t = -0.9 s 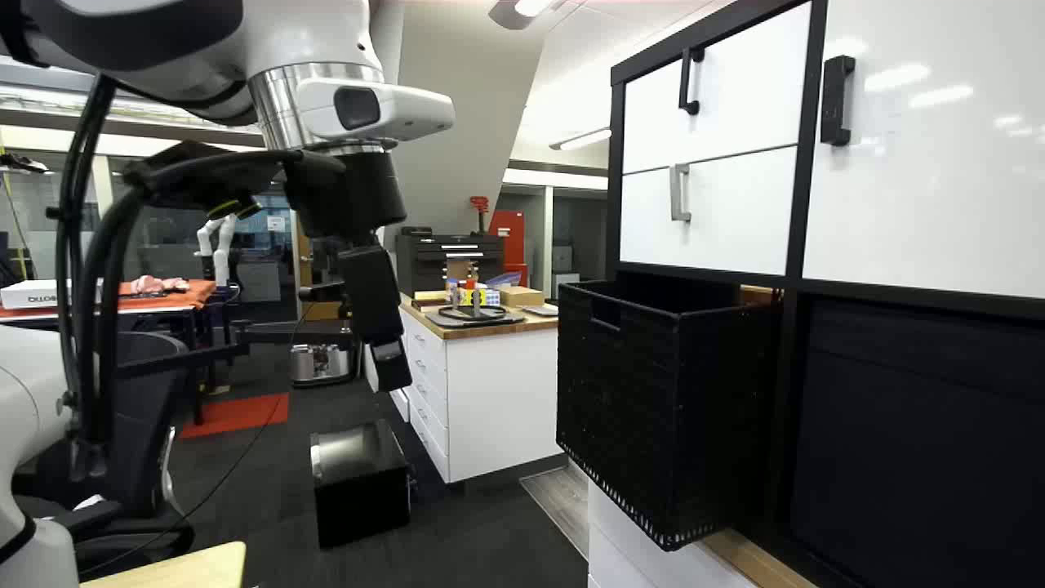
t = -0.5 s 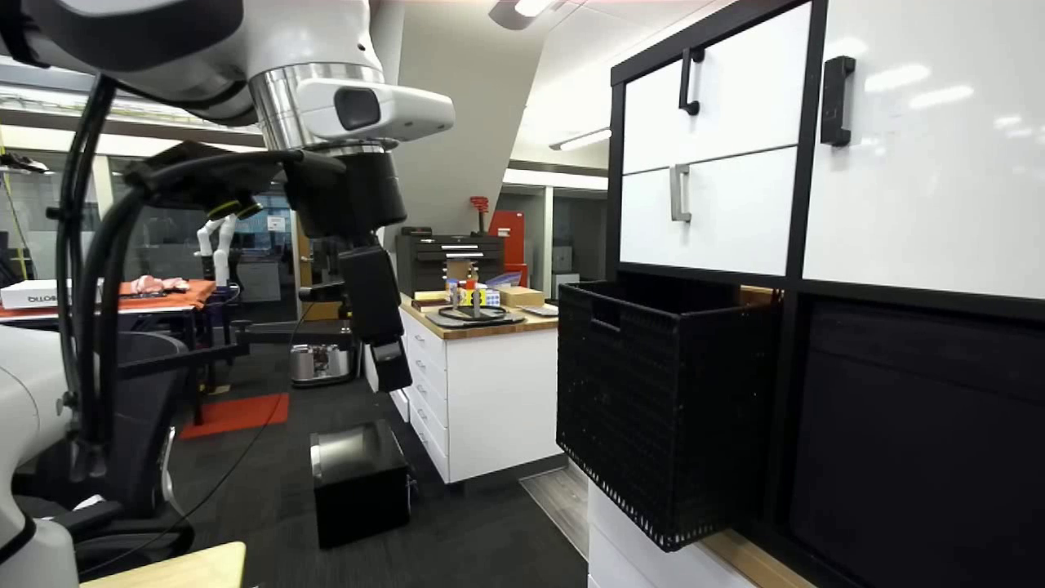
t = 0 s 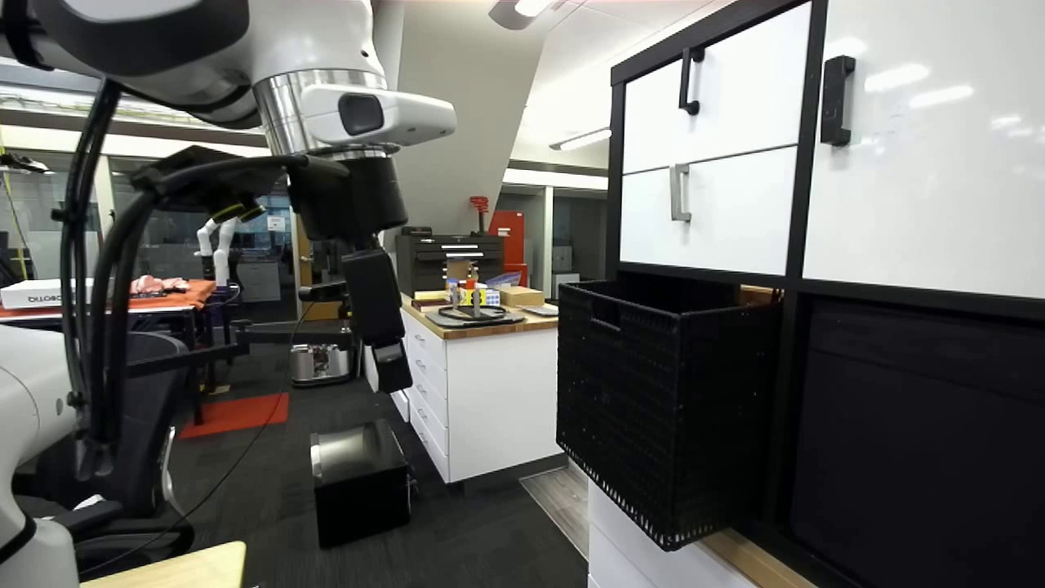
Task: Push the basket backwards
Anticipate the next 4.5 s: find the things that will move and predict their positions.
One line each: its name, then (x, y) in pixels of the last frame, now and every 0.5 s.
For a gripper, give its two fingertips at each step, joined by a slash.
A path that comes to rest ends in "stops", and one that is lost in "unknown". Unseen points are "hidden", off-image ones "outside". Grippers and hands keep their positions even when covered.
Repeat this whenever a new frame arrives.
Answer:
black woven basket: (666, 405) (666, 405) (666, 405) (667, 405) (668, 405) (670, 405) (681, 402) stops
black robot gripper: (397, 389)/(384, 381) (438, 402)/(424, 392) (500, 436)/(483, 421) (554, 434)/(535, 419) (608, 432)/(586, 417) (660, 429)/(636, 415) (684, 419)/(659, 406) (694, 411)/(669, 399) (685, 413)/(660, 401) (674, 418)/(650, 405)

